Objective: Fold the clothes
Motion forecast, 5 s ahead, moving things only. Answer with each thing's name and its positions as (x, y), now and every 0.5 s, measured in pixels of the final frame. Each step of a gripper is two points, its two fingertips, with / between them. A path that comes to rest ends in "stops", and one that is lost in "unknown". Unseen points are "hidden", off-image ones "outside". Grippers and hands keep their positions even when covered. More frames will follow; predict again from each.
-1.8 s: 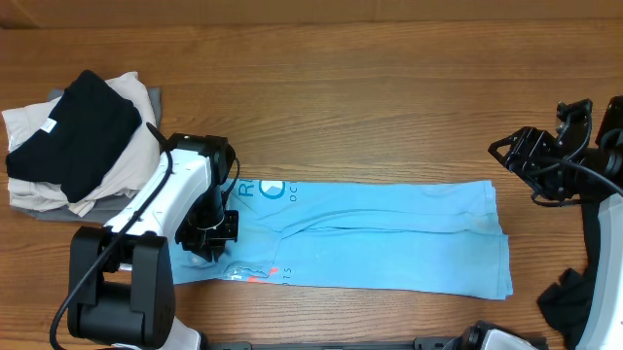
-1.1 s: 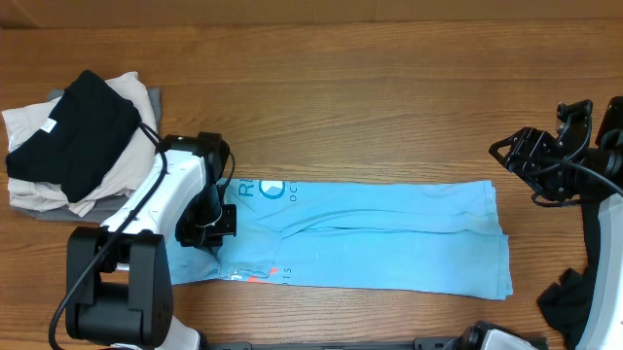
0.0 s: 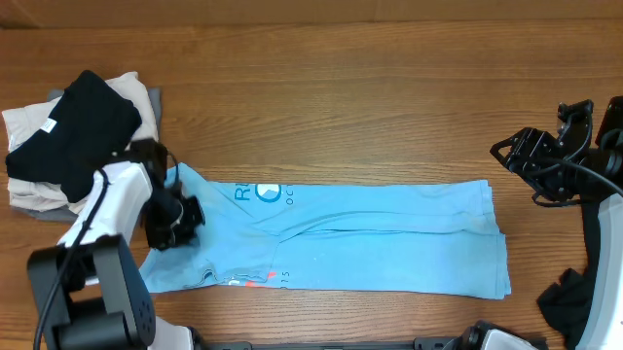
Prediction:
robot's left gripper: (197, 243)/(199, 242) (171, 195)/(197, 185) (188, 221)/(202, 216) (174, 221)/(191, 215) (172, 246)/(202, 232) (188, 265)/(214, 250) (180, 275)/(205, 259) (190, 276)/(204, 267) (198, 268)/(203, 264) (188, 258)/(197, 252) (168, 260)/(204, 239)

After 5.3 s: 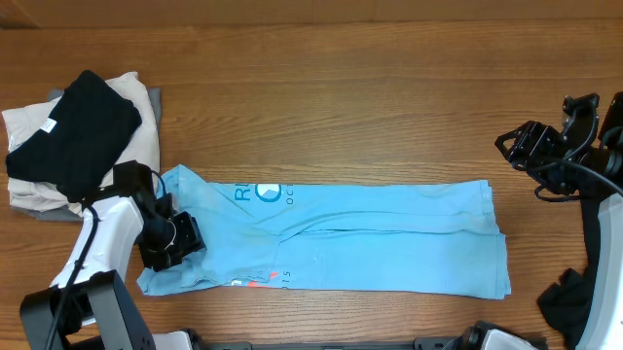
robot's left gripper: (182, 261)/(205, 249) (193, 262)/(204, 256) (202, 259)/(202, 259) (210, 245)/(210, 245) (224, 253)/(225, 252) (218, 256)/(230, 251) (215, 219)/(215, 219) (186, 218)/(186, 218) (177, 239)/(177, 239) stops
robot's right gripper: (496, 143)/(520, 159) (496, 143)/(520, 159) (496, 143)/(520, 159) (496, 143)/(520, 159) (496, 142)/(521, 158) (496, 141)/(521, 158) (496, 141)/(521, 157) (497, 141)/(521, 157) (510, 136)/(535, 156) (494, 175)/(517, 193) (480, 190)/(497, 203)

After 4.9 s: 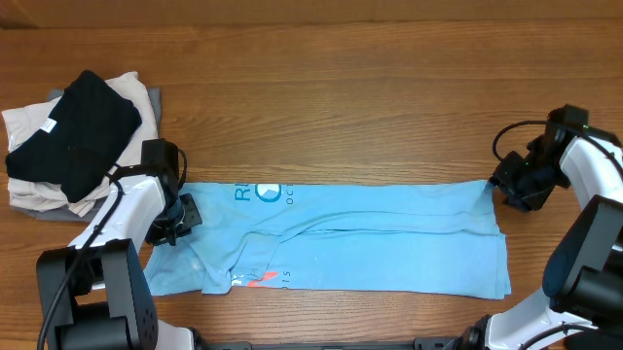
light blue T-shirt: (330, 238) (334, 237) (337, 236) (341, 234) (343, 234) (348, 234) (348, 233) (348, 231) (337, 211) (323, 203) (324, 187)
robot's left gripper: (176, 236)/(179, 234) (175, 236)/(179, 234) (175, 236)/(179, 234) (171, 238)/(184, 232) (170, 237)/(185, 231) (172, 238)/(187, 231) (211, 205)/(216, 204) (227, 202)/(227, 202) (223, 148)/(223, 148) (197, 151)/(208, 145) (190, 139)/(203, 133)
robot's right gripper: (484, 188)/(501, 201) (476, 194)/(486, 203) (498, 194)/(498, 195) (500, 198)/(507, 206) (483, 213)/(483, 213) (511, 189)/(514, 193) (493, 176)/(496, 181) (491, 174)/(494, 178) (493, 175)/(497, 181) (472, 195)/(472, 195) (475, 154)/(477, 157)

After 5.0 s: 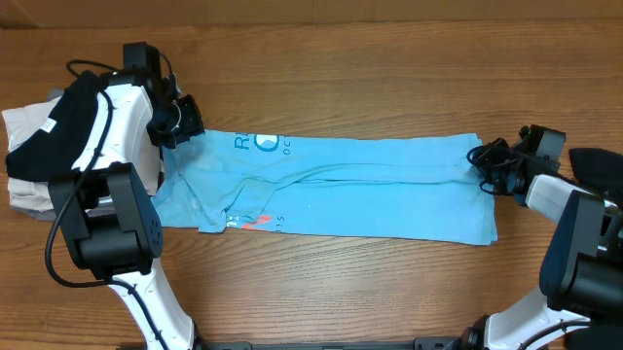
light blue T-shirt: (324, 187) (324, 187) (324, 187) (324, 187) (324, 187) (324, 187) (323, 187) (343, 187) (338, 187) (322, 186) (313, 186)
robot's left gripper: (190, 139)/(203, 133) (190, 141)/(206, 135) (206, 143)/(225, 138) (206, 150)/(225, 145) (206, 154)/(224, 149) stops
robot's right gripper: (475, 154)/(477, 157) (499, 150)/(506, 163) (481, 177)/(503, 201) (464, 180)/(478, 195) (469, 190)/(471, 193) (479, 172)/(492, 189) (467, 180)/(471, 183) (499, 176)/(499, 177) (484, 185)/(484, 186) (434, 183)/(434, 183) (396, 185)/(397, 185)

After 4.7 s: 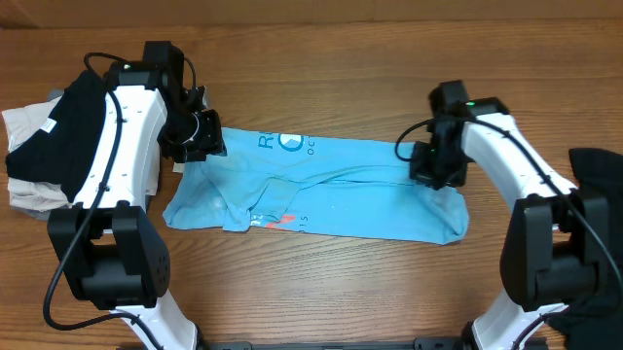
robot's right gripper: (418, 183)/(418, 183) (387, 187)/(390, 187) (373, 186)/(389, 189) (449, 163)/(449, 163) (404, 167)/(404, 167) (416, 171)/(418, 172) (431, 210)/(431, 210) (388, 223)/(388, 223) (417, 197)/(432, 204) (400, 216)/(400, 216) (368, 238)/(378, 238)

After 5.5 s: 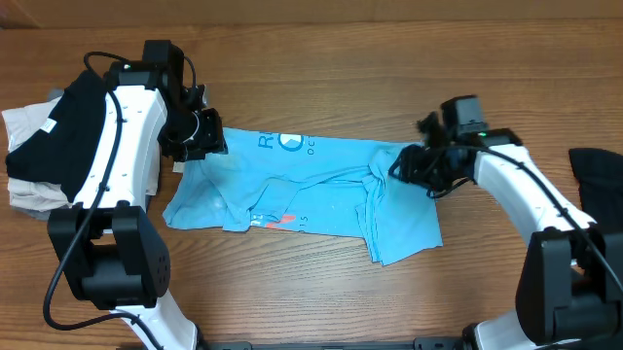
robot's right gripper: (389, 173)/(407, 178) (372, 164)/(380, 166) (372, 161)/(389, 168) (366, 171)/(384, 174) (379, 172)/(381, 172) (388, 157)/(388, 157) (383, 142)/(383, 142) (389, 155)/(409, 160) (384, 176)/(402, 179) (371, 184)/(377, 185) (374, 201)/(393, 203)

